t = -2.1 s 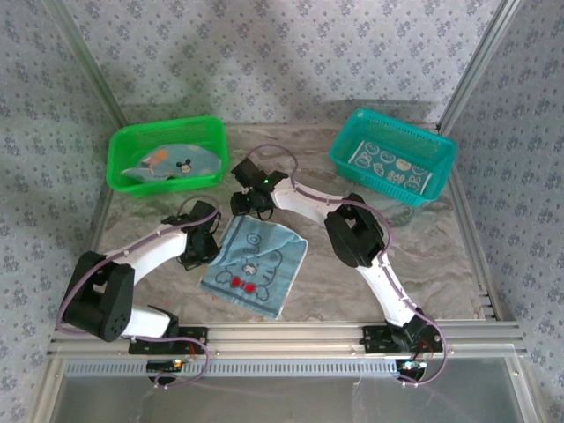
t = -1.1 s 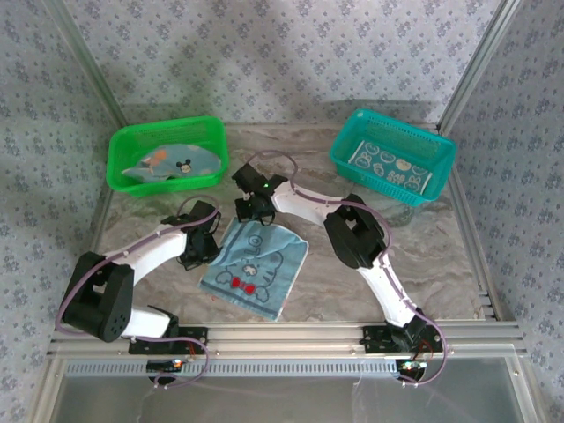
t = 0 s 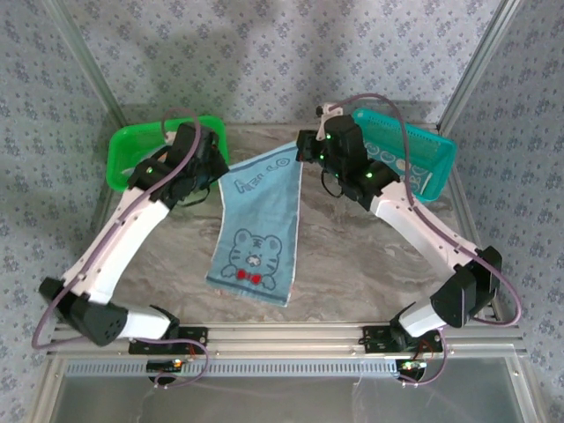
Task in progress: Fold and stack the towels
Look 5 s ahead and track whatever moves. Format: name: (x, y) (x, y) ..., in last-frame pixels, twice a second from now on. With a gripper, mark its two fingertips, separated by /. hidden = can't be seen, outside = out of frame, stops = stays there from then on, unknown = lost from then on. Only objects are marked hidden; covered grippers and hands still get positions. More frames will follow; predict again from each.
blue tiger towel with HELLO lettering: (259, 225) (279, 201) (277, 215) (275, 228) (273, 231) (275, 233) (276, 235) (275, 236) (275, 236) (277, 241) (280, 248)
robot's left gripper: (215, 165)/(215, 165) (240, 129)/(241, 129) (242, 153)/(242, 153) (230, 194)/(230, 194) (227, 223)/(227, 223) (232, 238)/(232, 238) (231, 254)/(240, 251) (229, 246)/(241, 243) (238, 234)/(244, 233) (244, 255)/(248, 254) (239, 243)/(244, 242)
robot's right gripper: (302, 134)/(303, 134) (325, 128)/(326, 128) (318, 164)/(319, 164) (305, 194)/(306, 194) (304, 223)/(304, 223) (309, 239)/(309, 239) (305, 254)/(317, 251) (312, 243)/(323, 242) (312, 232)/(318, 233) (304, 243)/(307, 243) (312, 244)/(315, 244)

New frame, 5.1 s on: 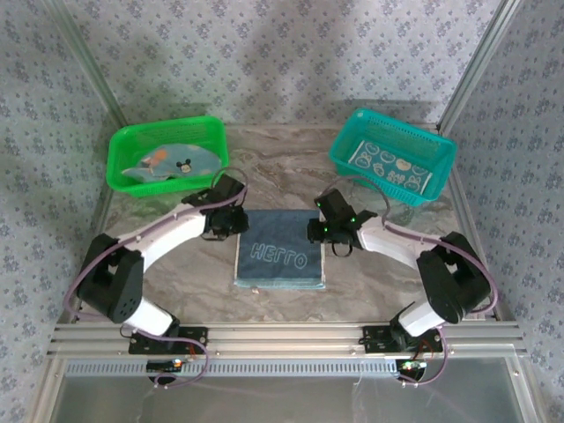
blue tiger towel with HELLO lettering: (280, 249) (280, 249) (281, 249) (281, 249) (281, 249) (280, 248) (281, 247) (283, 251) (284, 261) stops
robot's left gripper: (237, 228)/(243, 226) (236, 217)/(242, 216) (235, 216)/(242, 215) (236, 212)/(245, 211) (237, 214)/(246, 212) (241, 213)/(243, 212) (244, 210)/(244, 210) (241, 224)/(241, 224) (234, 251)/(243, 250) (231, 252)/(243, 249) (236, 264)/(245, 261)
robot's right gripper: (311, 233)/(315, 233) (314, 211)/(322, 212) (316, 211)/(323, 212) (318, 208)/(327, 208) (318, 210)/(326, 211) (319, 211)/(320, 211) (320, 203)/(321, 203) (323, 219)/(323, 219) (322, 251)/(331, 249) (318, 248)/(330, 247) (315, 253)/(326, 252)

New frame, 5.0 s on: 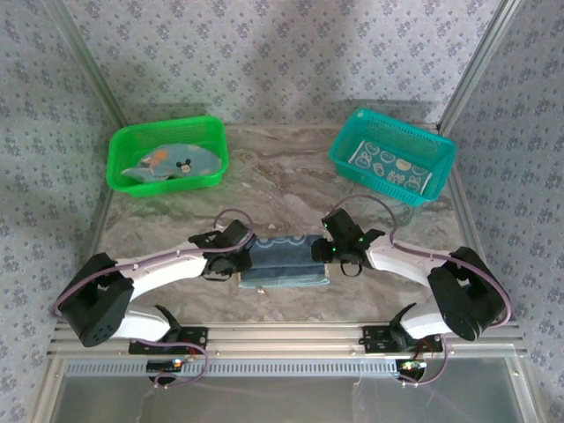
blue tiger towel with HELLO lettering: (284, 262) (284, 262) (284, 263) (284, 264) (284, 267) (284, 269) (284, 269) (286, 269) (293, 265) (323, 223) (357, 172)
robot's left gripper: (236, 264)/(245, 261) (238, 265)/(242, 264) (239, 263)/(239, 263) (236, 261)/(236, 261) (237, 281)/(237, 281) (230, 284)/(242, 281) (236, 272)/(247, 269) (237, 273)/(246, 272) (234, 263)/(243, 260) (220, 232)/(247, 223) (218, 226)/(245, 216)
robot's right gripper: (315, 252)/(326, 252) (320, 255)/(331, 255) (324, 256)/(324, 256) (327, 256)/(328, 256) (329, 271)/(330, 271) (323, 269)/(336, 269) (313, 264)/(330, 264) (316, 265)/(326, 265) (324, 262)/(325, 262) (355, 207)/(355, 207) (389, 140)/(390, 141)

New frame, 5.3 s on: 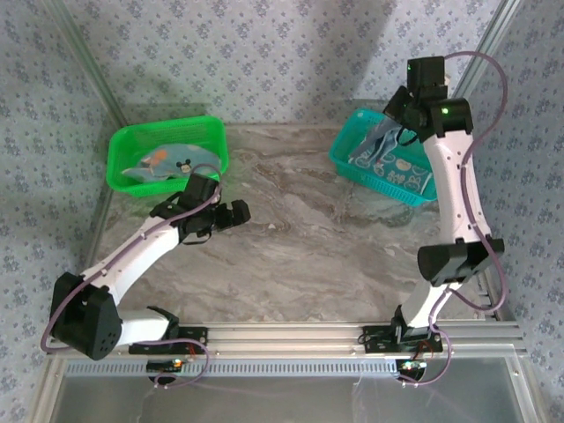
blue tiger towel with HELLO lettering: (377, 141) (364, 140) (352, 138) (355, 140) (359, 142) (364, 146) (375, 156) (384, 165) stops
robot's left gripper: (217, 225)/(244, 214) (216, 223)/(243, 212) (213, 225)/(241, 214) (213, 226)/(241, 215) (213, 226)/(241, 215) (215, 226)/(243, 215) (215, 227)/(243, 215) (215, 228)/(242, 216) (208, 228)/(237, 217) (176, 175)/(203, 162) (162, 170)/(188, 160)
robot's right gripper: (404, 109)/(404, 110) (387, 112)/(388, 112) (362, 108)/(363, 108) (353, 98)/(354, 99) (355, 116)/(356, 116) (379, 123)/(380, 124) (396, 150)/(396, 150) (406, 162)/(413, 168) (401, 157)/(427, 173) (370, 151)/(398, 163) (342, 159)/(371, 168)

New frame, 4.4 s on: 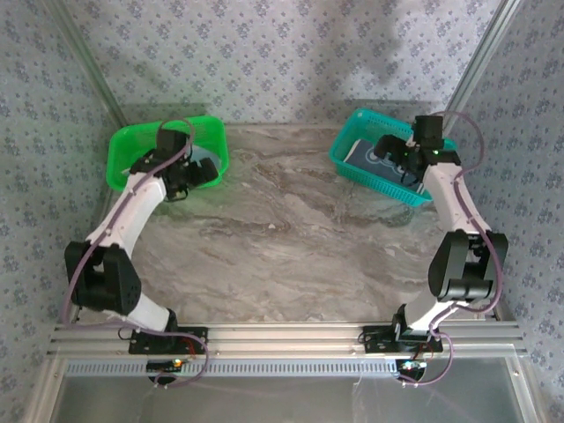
polka-dot Mickey Mouse towel: (174, 163) (174, 163) (174, 163) (177, 155) (232, 153) (276, 170) (277, 204) (257, 236) stops
robot's left gripper: (182, 188)/(210, 175) (163, 166)/(190, 155) (169, 171)/(178, 167) (169, 150)/(169, 150) (225, 126)/(225, 126) (287, 139)/(287, 139) (259, 213)/(260, 213) (223, 258)/(246, 252) (211, 279)/(223, 275) (213, 282)/(225, 277) (217, 274)/(229, 269)
robot's right gripper: (382, 149)/(409, 163) (344, 158)/(373, 167) (338, 163)/(368, 170) (339, 162)/(370, 170) (338, 169)/(368, 177) (346, 175)/(376, 183) (338, 188)/(368, 194) (293, 226)/(322, 225) (273, 248)/(298, 245) stops

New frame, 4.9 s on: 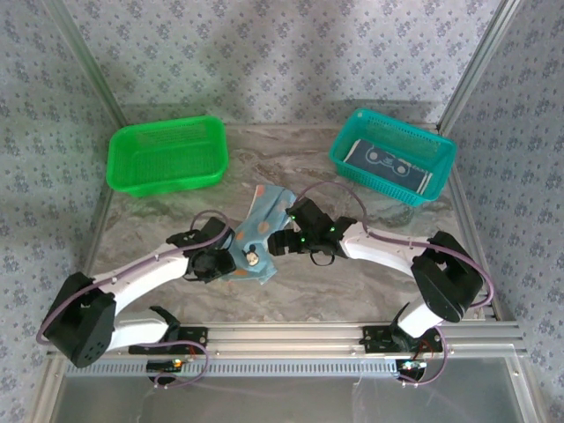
polka-dot Mickey Mouse towel: (257, 236) (256, 237) (244, 238) (246, 237) (253, 235) (262, 232) (266, 231) (267, 227) (272, 181) (273, 149) (270, 148)
robot's left gripper: (218, 274)/(229, 268) (218, 277)/(218, 277) (195, 243)/(195, 243) (186, 251)/(186, 251) (221, 264)/(222, 264) (228, 267)/(229, 267) (229, 269)/(229, 269) (232, 257)/(232, 257) (232, 164)/(232, 164) (222, 81)/(223, 81) (219, 93)/(219, 93)
robot's right gripper: (273, 245)/(298, 242) (273, 246)/(299, 242) (267, 248)/(282, 245) (245, 261)/(251, 259) (296, 227)/(305, 227) (298, 260)/(310, 258) (302, 268)/(311, 266) (305, 261)/(305, 261) (319, 164)/(320, 164) (323, 86)/(323, 86) (323, 87)/(324, 87)

